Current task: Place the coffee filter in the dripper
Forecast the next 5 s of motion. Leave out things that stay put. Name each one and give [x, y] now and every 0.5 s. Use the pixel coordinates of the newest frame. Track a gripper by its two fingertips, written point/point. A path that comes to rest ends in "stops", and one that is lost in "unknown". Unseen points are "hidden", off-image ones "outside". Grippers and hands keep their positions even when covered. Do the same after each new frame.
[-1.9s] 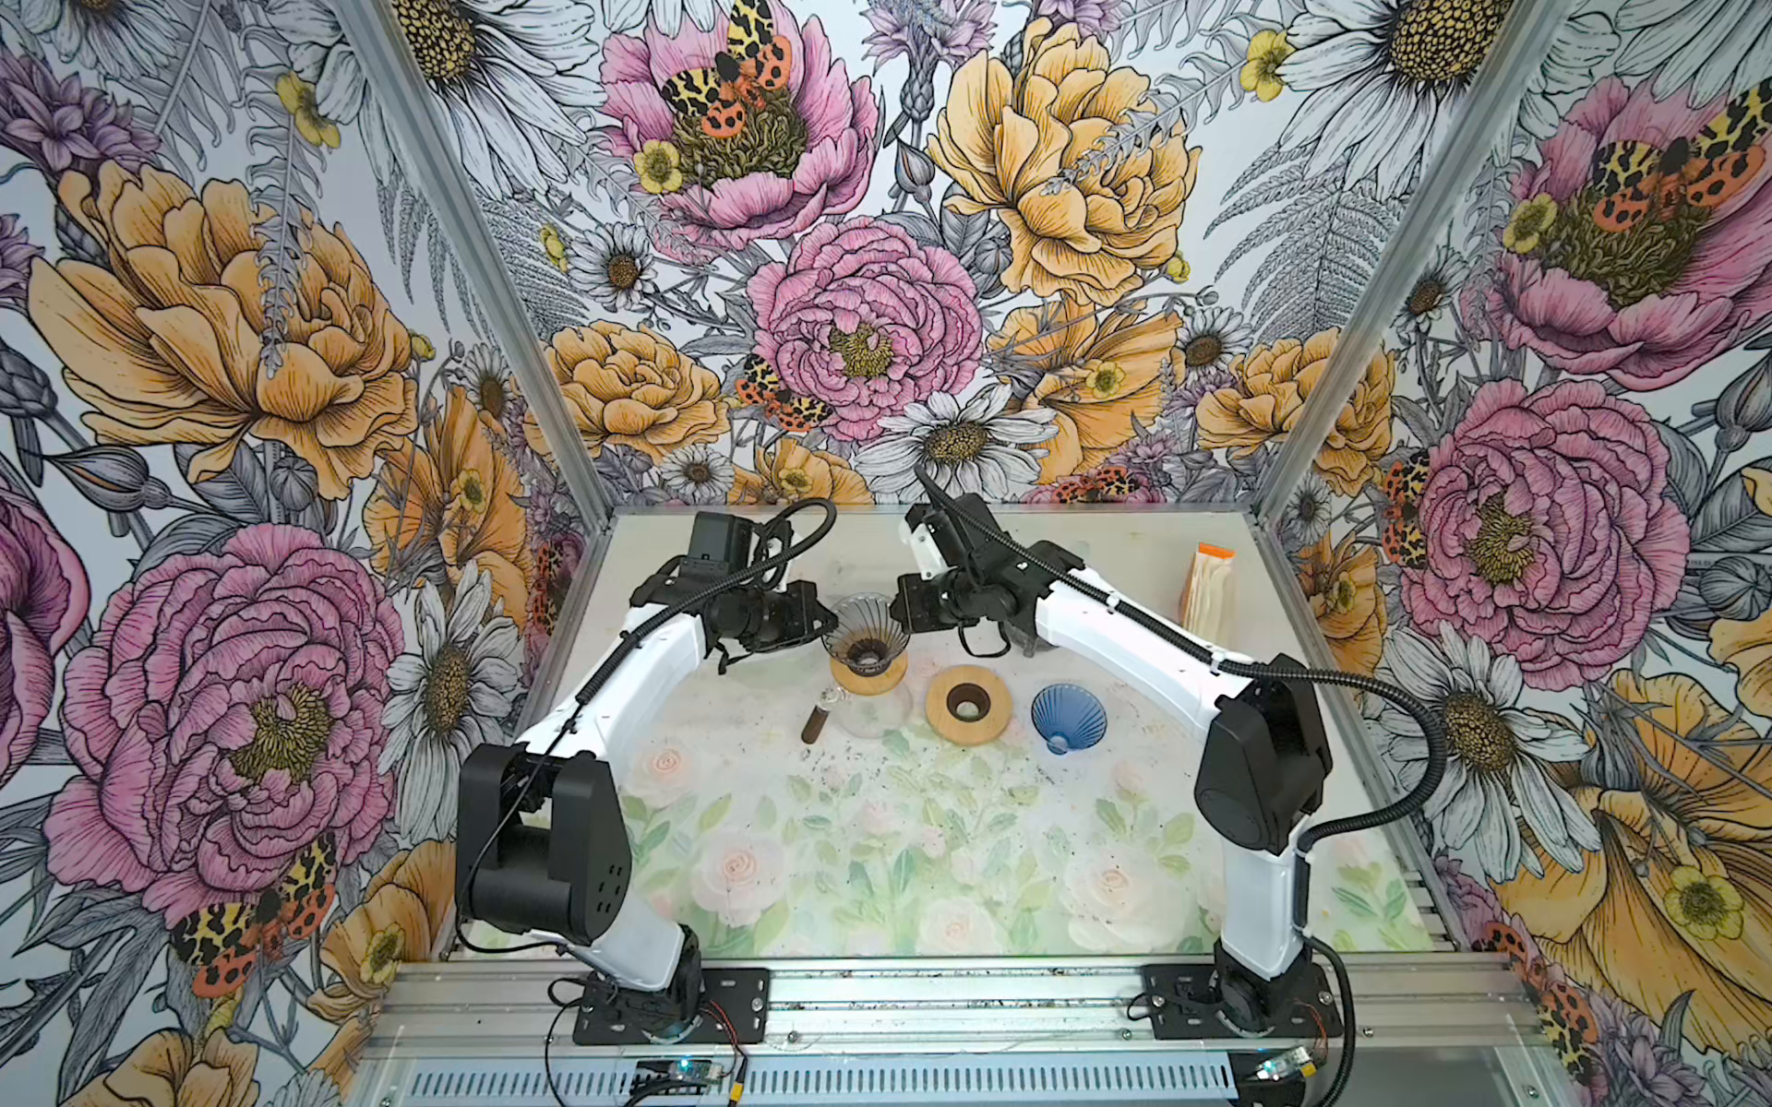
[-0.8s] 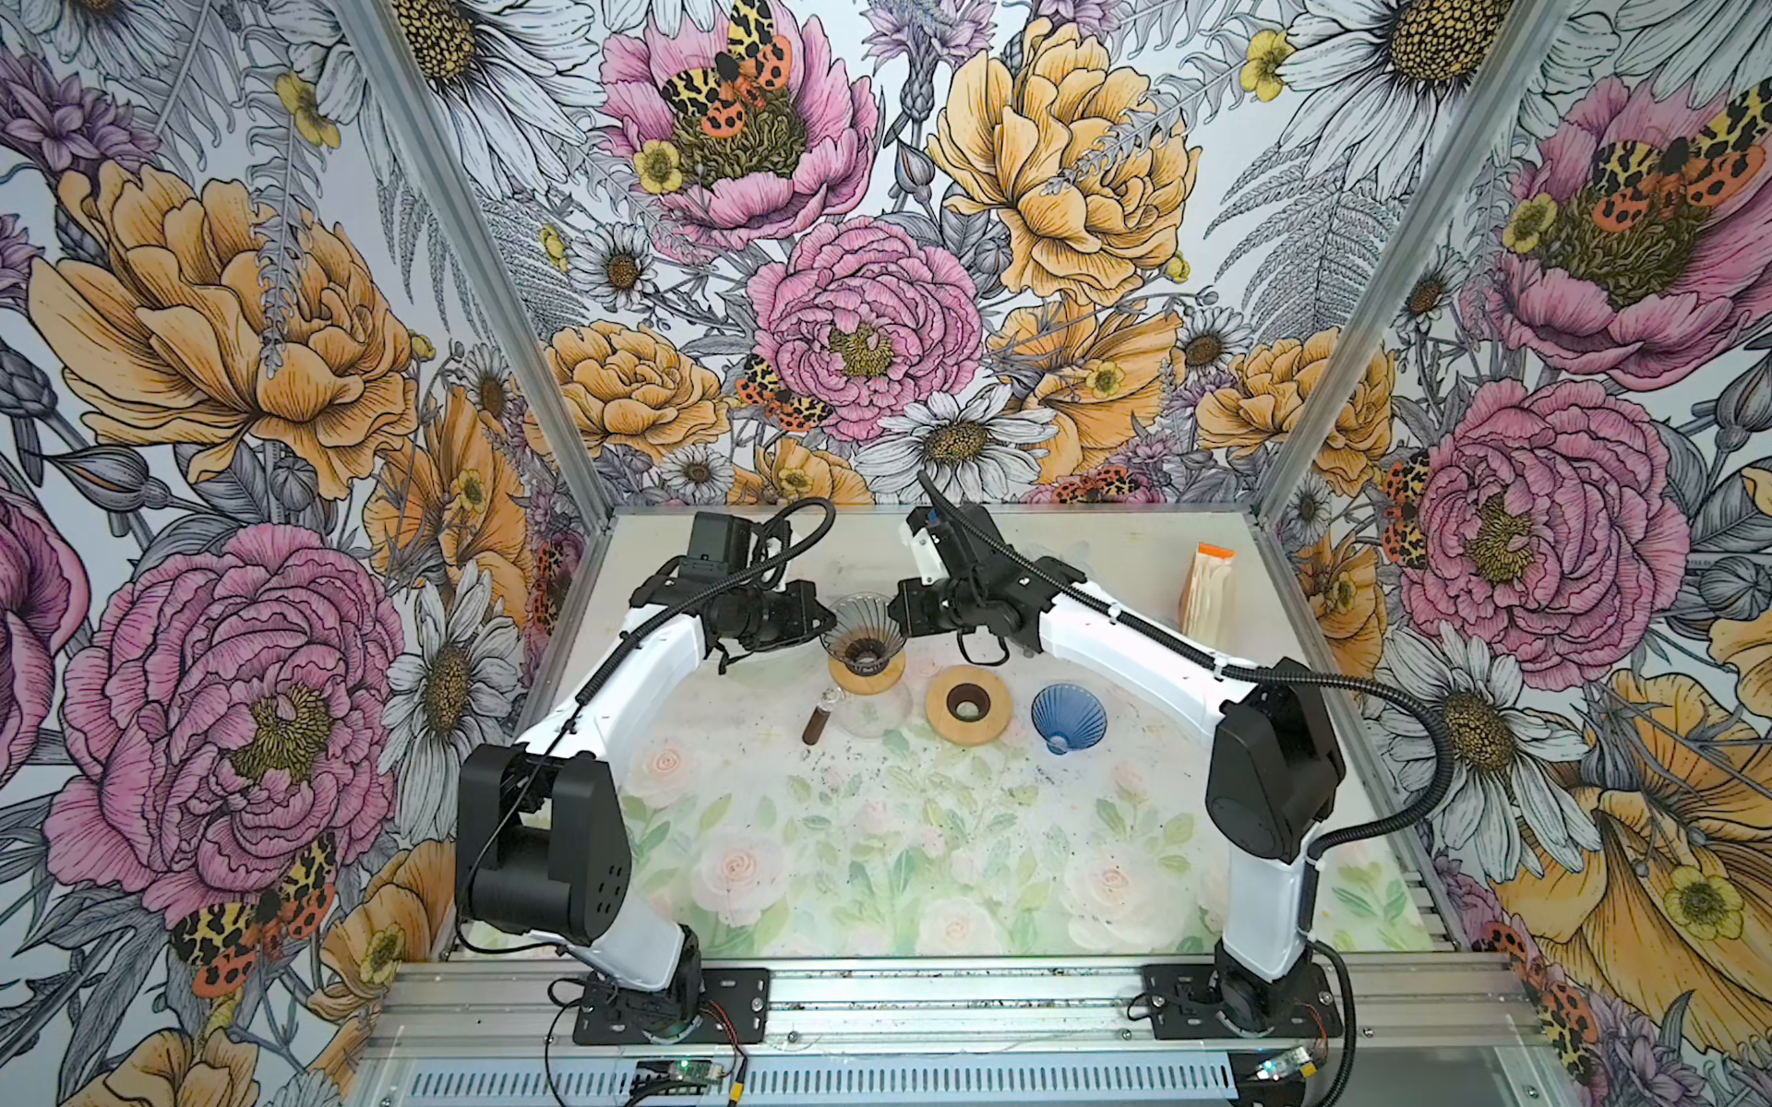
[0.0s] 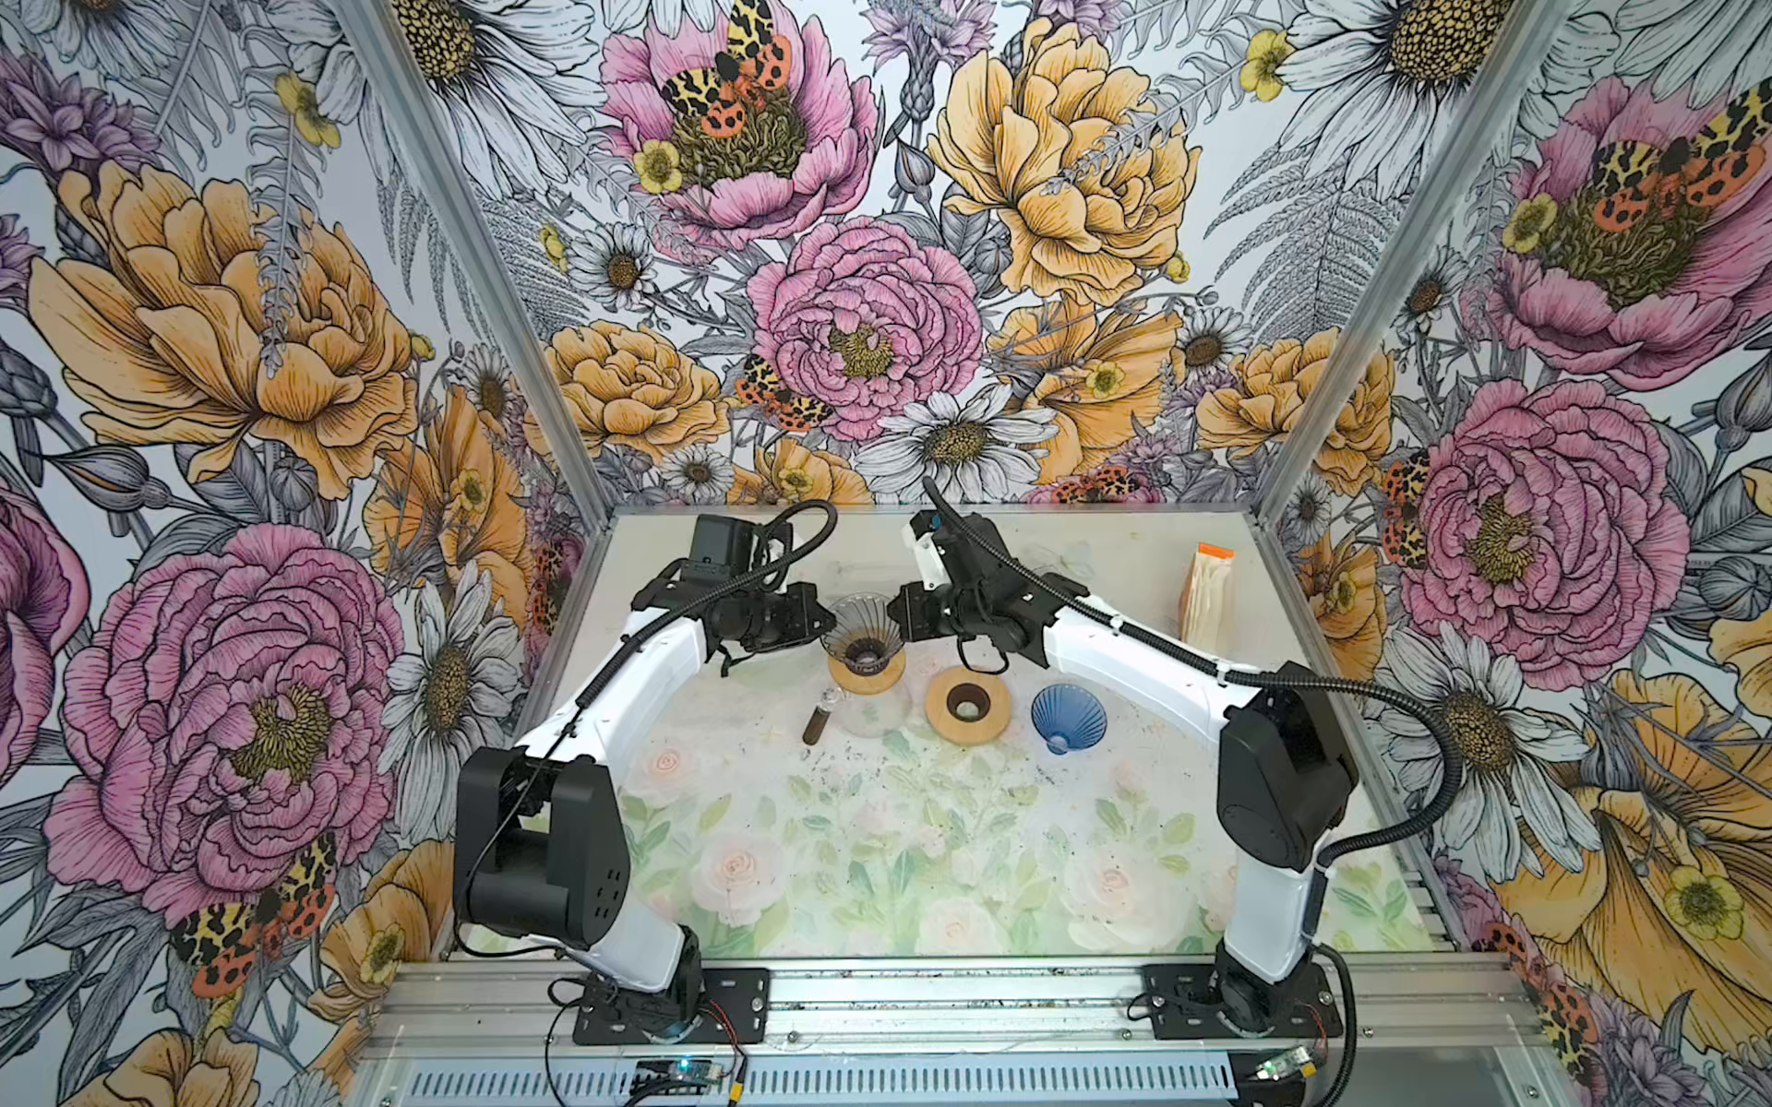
robot's left gripper: [832, 625]/[835, 625] [832, 624]/[835, 624] [832, 626]/[835, 625] [831, 630]/[833, 629] [822, 635]/[824, 634] [808, 639]/[821, 636] [786, 625]/[823, 619] [791, 597]/[848, 604] [828, 592]/[893, 614] [858, 596]/[923, 622] [865, 603]/[929, 626]
robot's right gripper: [890, 612]/[894, 611] [889, 610]/[893, 610] [888, 613]/[893, 612] [881, 629]/[890, 628] [870, 640]/[881, 640] [858, 653]/[873, 652] [863, 641]/[886, 638] [937, 579]/[965, 574] [1114, 579]/[1142, 582] [1207, 608]/[1226, 615] [1221, 631]/[1231, 636]

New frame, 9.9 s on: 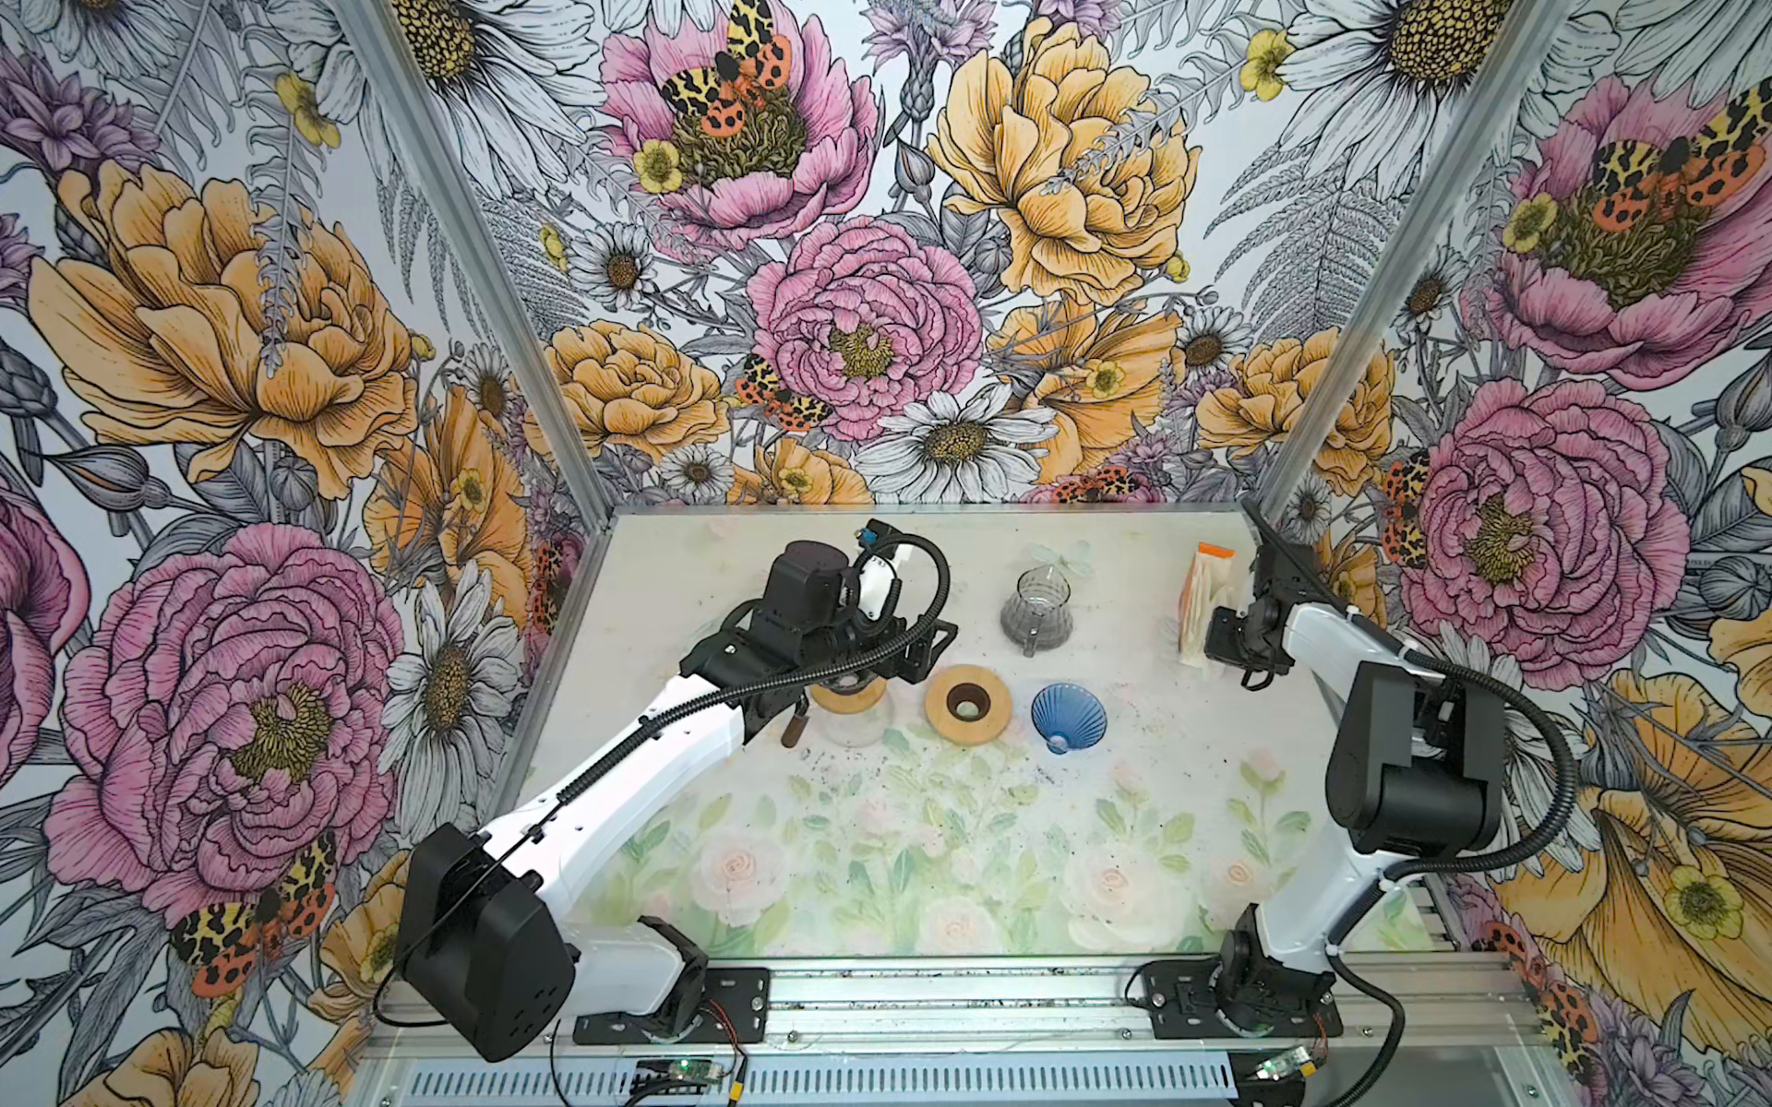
white paper coffee filter: [1202, 609] [1202, 609] [1200, 610] [1166, 592] [1097, 551] [976, 577] [887, 624] [863, 644] stops
robot's left gripper: [895, 604]/[955, 633] [899, 602]/[959, 631] [901, 602]/[961, 631] [901, 599]/[962, 628] [876, 581]/[938, 607] [789, 571]/[857, 587] [771, 604]/[839, 615] [774, 609]/[841, 621] [784, 615]/[849, 626] [786, 619]/[850, 627] [787, 615]/[837, 614]
robot's right gripper: [1222, 649]/[1230, 652] [1226, 647]/[1228, 647] [1233, 651]/[1235, 652] [1201, 633]/[1203, 633] [1102, 575]/[1103, 575] [965, 592]/[967, 591] [896, 649]/[897, 648] [886, 646]/[888, 645] [875, 642]/[884, 637] [863, 634]/[882, 625] [851, 620]/[883, 611]

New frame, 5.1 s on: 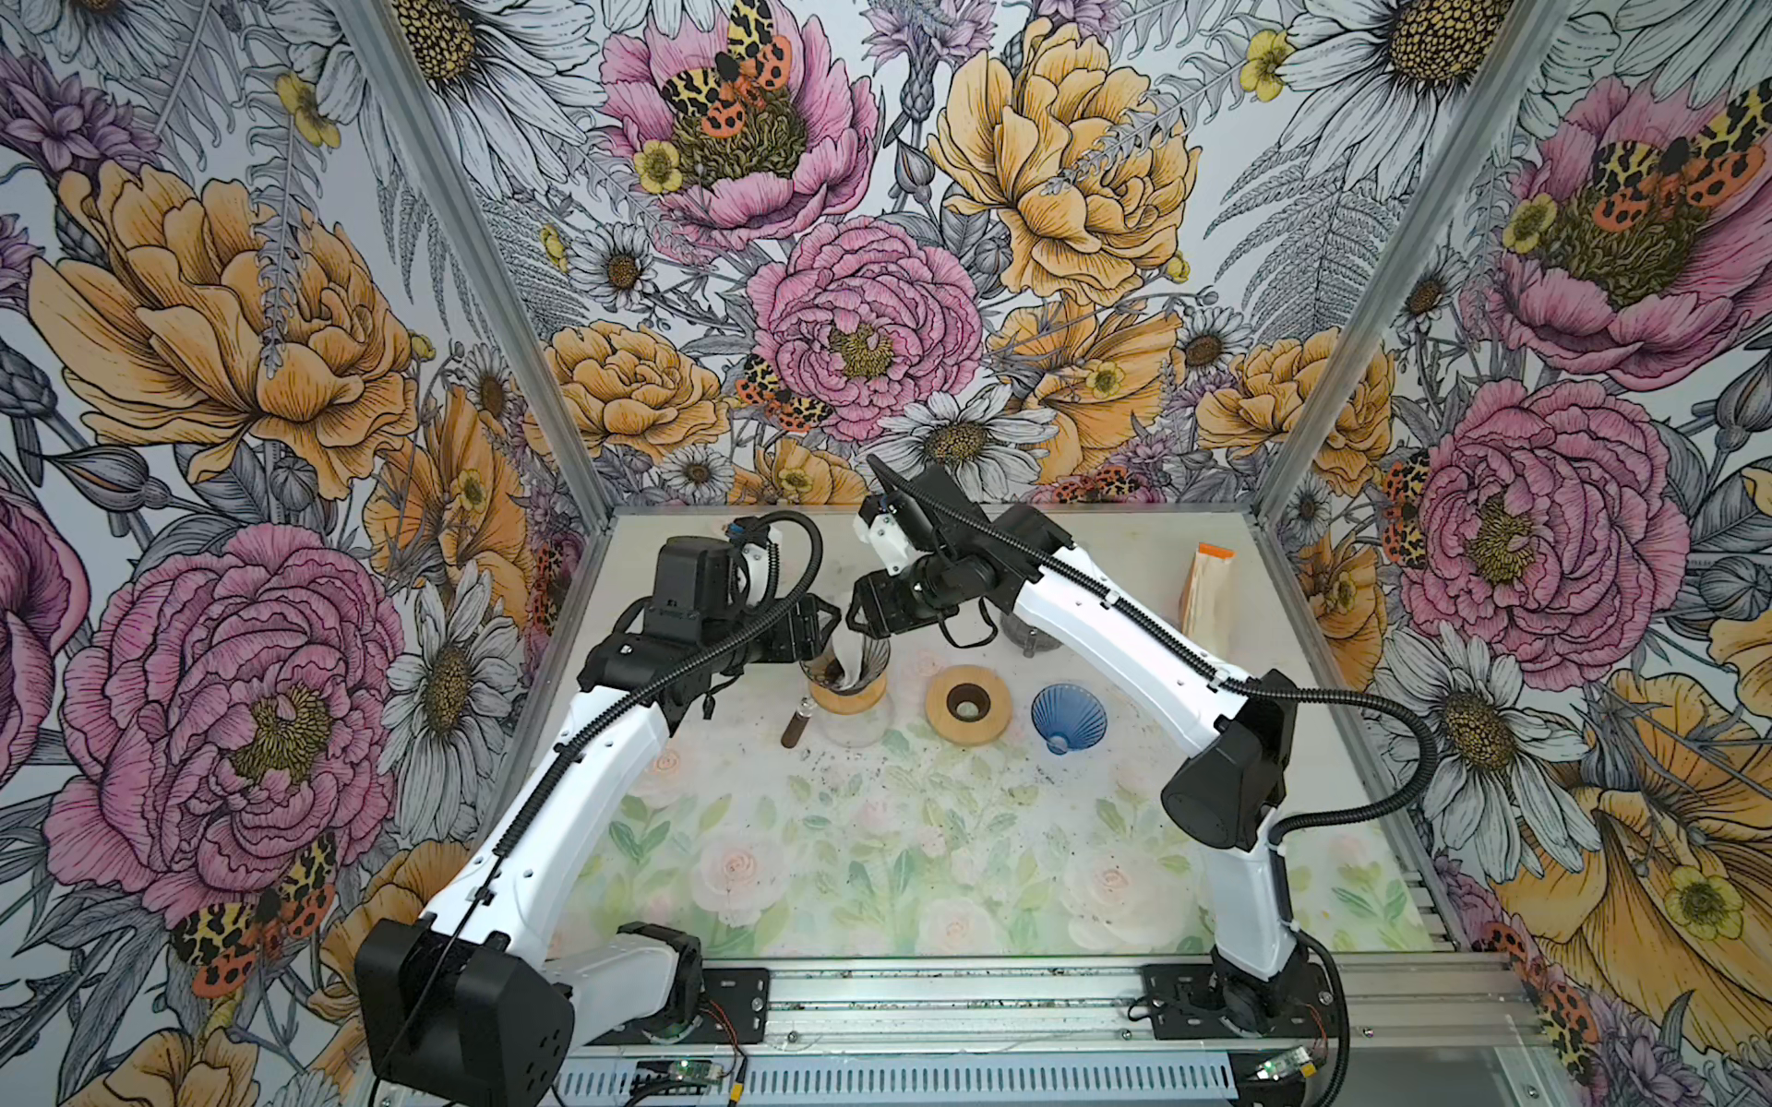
robot's left gripper: [787, 617]/[837, 615] [797, 625]/[844, 621] [808, 625]/[854, 623] [809, 628]/[852, 625] [810, 630]/[850, 627] [808, 630]/[849, 627] [805, 631]/[842, 628] [795, 636]/[831, 633] [796, 642]/[831, 639] [796, 649]/[830, 647] [793, 656]/[828, 654]
robot's right gripper: [850, 622]/[883, 613] [855, 625]/[890, 620] [845, 624]/[884, 619] [856, 613]/[897, 607] [864, 612]/[905, 606] [856, 614]/[897, 606] [860, 626]/[901, 618] [865, 634]/[906, 626] stops

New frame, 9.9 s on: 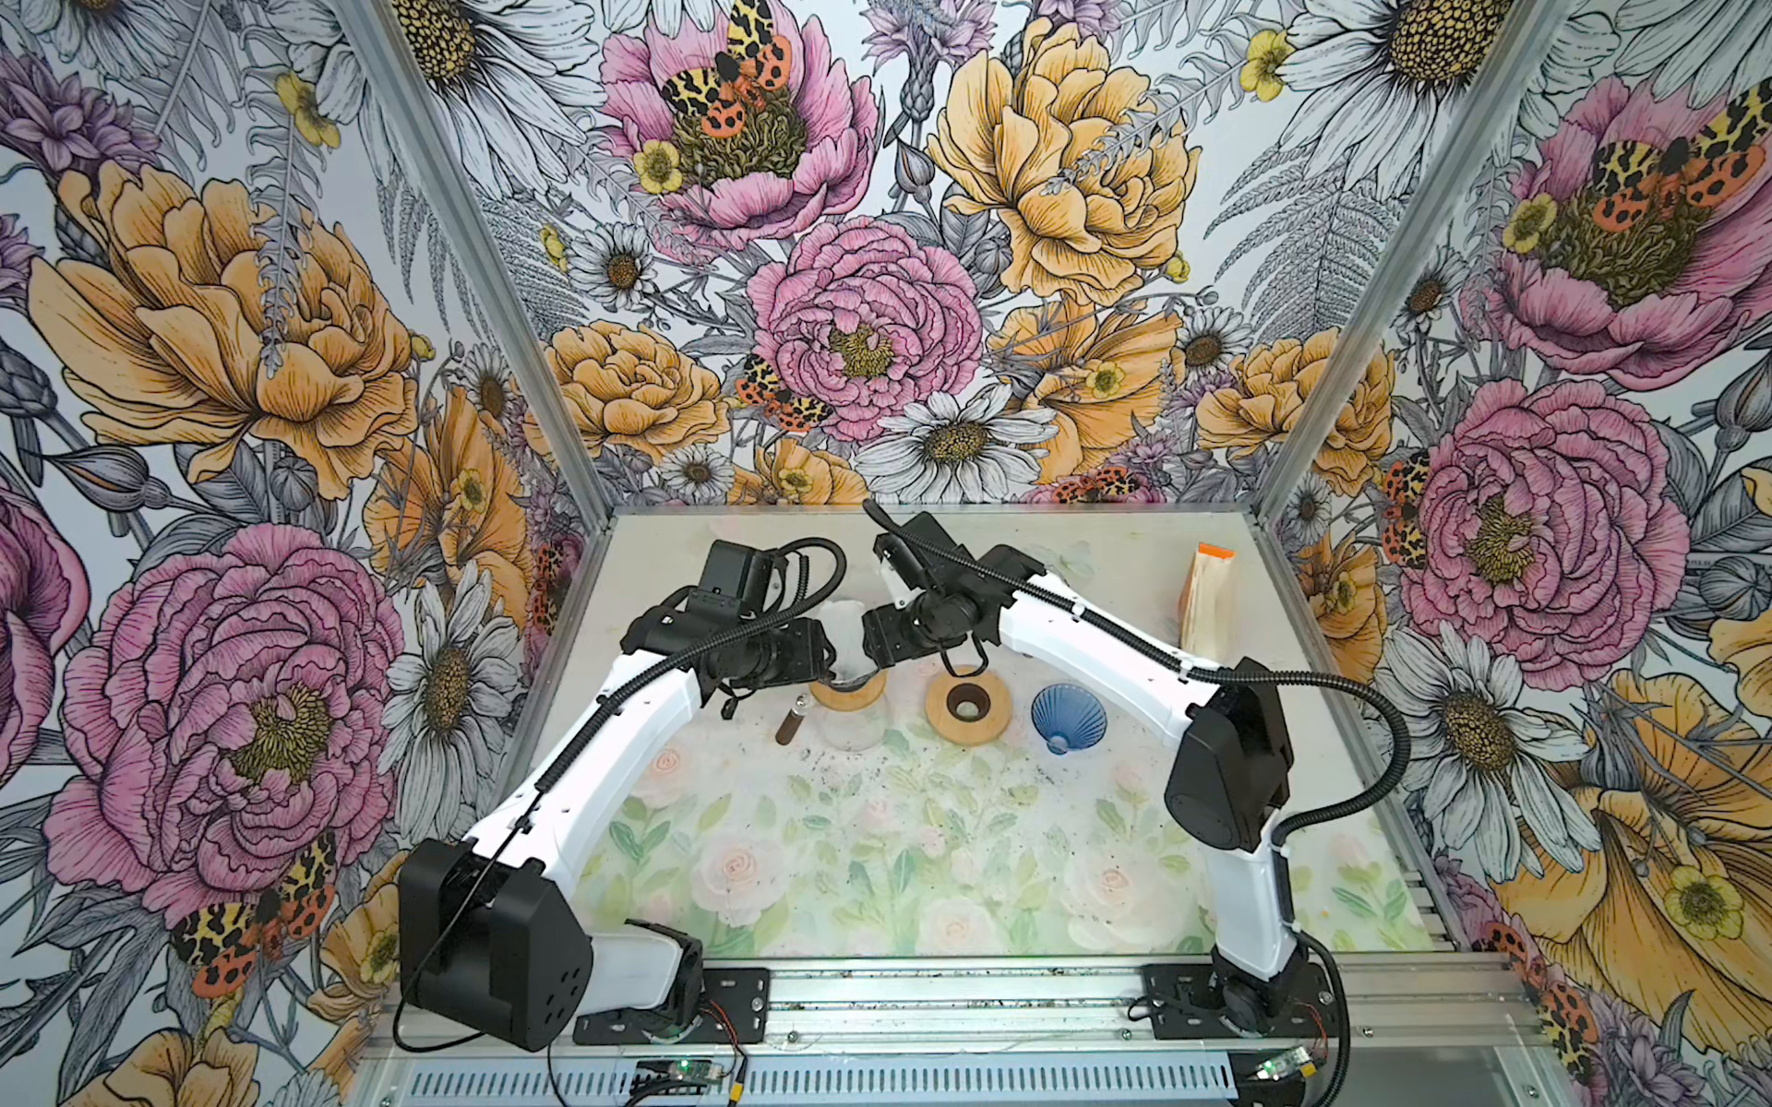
robot's left gripper: [796, 662]/[833, 656] [793, 667]/[827, 662] [789, 674]/[822, 668] [788, 674]/[821, 668] [790, 661]/[825, 657] [785, 630]/[827, 626] [761, 607]/[827, 612] [798, 661]/[862, 679] [799, 689]/[864, 710] stops
robot's right gripper: [869, 647]/[913, 634] [871, 648]/[915, 636] [872, 649]/[915, 637] [870, 653]/[913, 641] [860, 652]/[904, 638] [864, 622]/[914, 605] [963, 600]/[1011, 588] [987, 647]/[1028, 639] [985, 676]/[1025, 669] [980, 679]/[1019, 675] [973, 685]/[1008, 682]

